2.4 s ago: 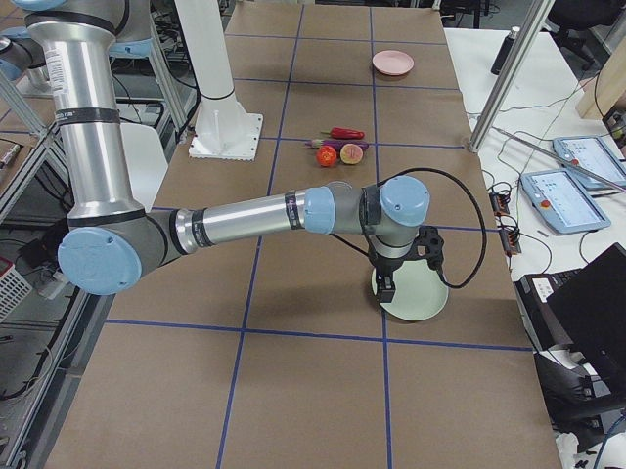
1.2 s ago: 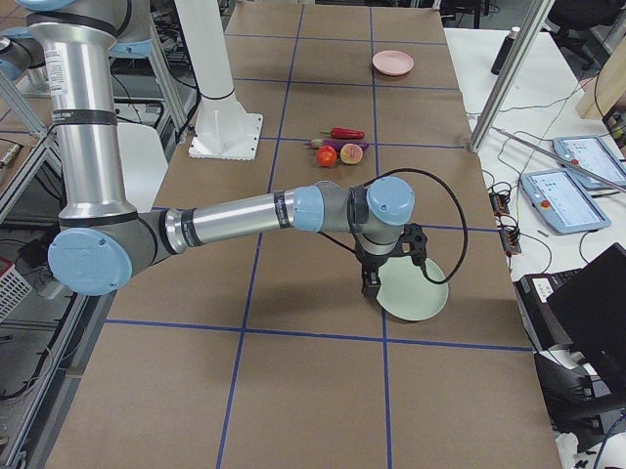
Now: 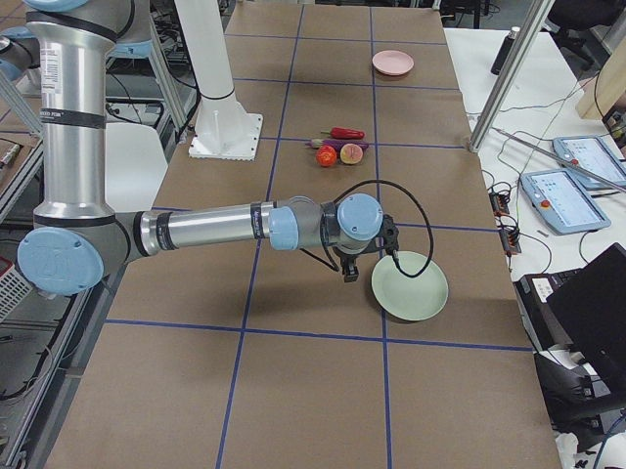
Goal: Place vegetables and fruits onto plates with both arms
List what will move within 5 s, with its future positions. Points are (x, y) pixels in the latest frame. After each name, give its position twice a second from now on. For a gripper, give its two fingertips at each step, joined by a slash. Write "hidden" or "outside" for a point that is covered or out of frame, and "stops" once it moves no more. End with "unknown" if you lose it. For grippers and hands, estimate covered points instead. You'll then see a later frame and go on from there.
red chili pepper: (345, 134) (345, 134) (345, 134) (345, 134) hidden hidden hidden (387, 65) (389, 64) (392, 62) (395, 60)
robot's left gripper: (335, 6)/(337, 8) (339, 34)/(341, 38) (339, 73)/(341, 80) (336, 103)/(336, 113) (336, 124)/(335, 134) (335, 133)/(334, 139) (340, 128)/(341, 132) (360, 89)/(362, 92) (382, 55)/(386, 58) (388, 48)/(393, 52) (388, 44)/(398, 51)
robot's right gripper: (340, 238)/(346, 271) (340, 217)/(342, 248) (339, 192)/(338, 221) (348, 169)/(345, 195) (346, 159)/(343, 184) (342, 159)/(339, 183) (342, 153)/(339, 176) (339, 145)/(335, 167) (333, 137)/(328, 157) stops

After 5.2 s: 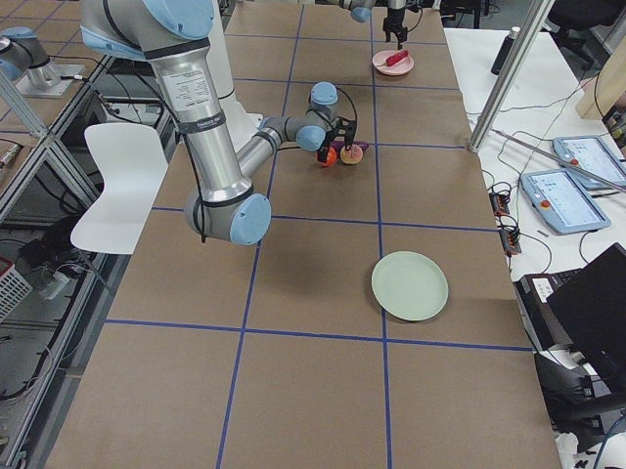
purple eggplant: (338, 145) (338, 145) (338, 145) (338, 145) (338, 145) (338, 145) (338, 145) (338, 145) (355, 122) (373, 96) (386, 80)
red pomegranate: (327, 156) (327, 156) (337, 164) (369, 190) (401, 216) (423, 244) (418, 273) (412, 290) (414, 280) (417, 268) (418, 263)
robot's left gripper: (388, 43)/(398, 50) (388, 44)/(399, 50) (378, 66)/(390, 71) (356, 99)/(366, 105) (341, 118)/(345, 125) (344, 134)/(347, 144) (344, 137)/(346, 147) (338, 143)/(340, 151) (336, 145)/(337, 150) (362, 109)/(365, 113) (388, 71)/(393, 75)
robot's right gripper: (331, 142)/(325, 161) (328, 147)/(322, 165) (331, 146)/(326, 162) (368, 145)/(361, 163) (414, 182)/(406, 202) (428, 235)/(421, 255) (420, 263)/(413, 283) (414, 270)/(407, 294) (417, 253)/(411, 277) (396, 192)/(390, 214) (374, 160)/(367, 181)

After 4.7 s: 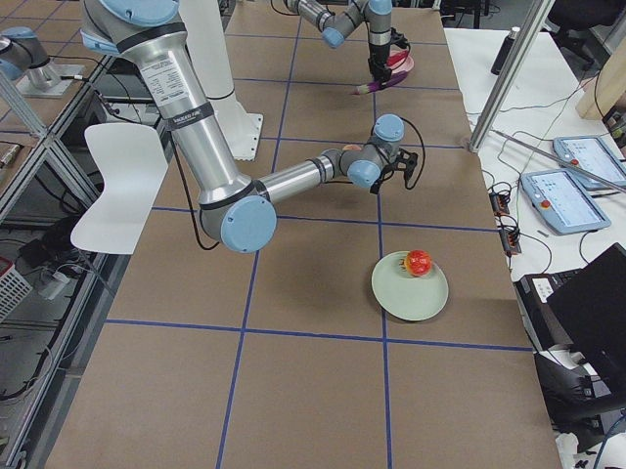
purple eggplant: (381, 84) (390, 76) (398, 68) stops
yellow-pink peach: (351, 153) hidden hidden hidden hidden (351, 153) (351, 153) (353, 154) (361, 154) (390, 184) (405, 221)
robot's left gripper: (375, 89)/(380, 93) (393, 66)/(399, 69) (399, 61)/(406, 64) (396, 56)/(410, 63) (395, 57)/(409, 64) (395, 57)/(410, 64) (395, 57)/(410, 63) (395, 57)/(410, 63) (395, 57)/(410, 63) (394, 57)/(409, 63) (390, 62)/(405, 67)
robot's right gripper: (384, 172)/(377, 193) (370, 154)/(363, 175) (367, 147)/(359, 168) (366, 145)/(358, 167) (362, 145)/(353, 165) (358, 145)/(346, 163) (358, 144)/(345, 162) (357, 146)/(345, 162) (363, 147)/(352, 162) (396, 169)/(386, 186) (413, 216)/(408, 237)

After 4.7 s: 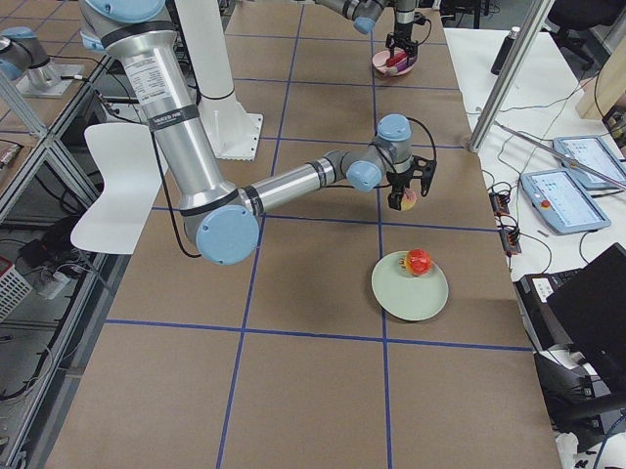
yellow-pink peach: (405, 199) (406, 240) (407, 281) (406, 298) stops
robot's left gripper: (392, 60)/(407, 66) (389, 63)/(404, 69) (388, 65)/(403, 71) (387, 66)/(402, 72) (383, 62)/(397, 68) (366, 43)/(371, 52) (355, 28)/(356, 37) (344, 16)/(344, 23) (342, 14)/(342, 22) (343, 11)/(344, 19) outside/(343, 7)
robot's right gripper: (406, 190)/(398, 208) (415, 245)/(411, 266) (409, 282)/(405, 303) (409, 285)/(405, 307) (413, 268)/(410, 294) (412, 259)/(409, 288) (389, 277)/(389, 310) (372, 288)/(375, 321) (369, 281)/(372, 313) (367, 262)/(370, 293) (364, 259)/(368, 290)

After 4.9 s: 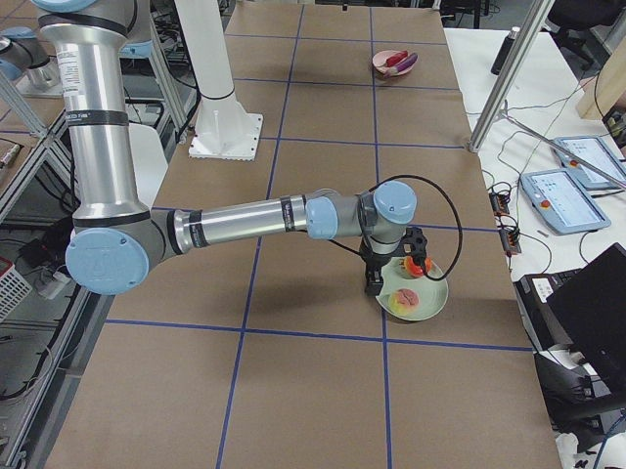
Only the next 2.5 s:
robot's left gripper: (342, 0)/(343, 9) outside/(342, 4) outside/(344, 4) outside/(345, 3) outside/(343, 1) outside
robot's right gripper: (365, 259)/(368, 290) (362, 255)/(365, 286) (364, 246)/(368, 276) (363, 243)/(366, 273) (360, 240)/(364, 270) (360, 232)/(364, 262)

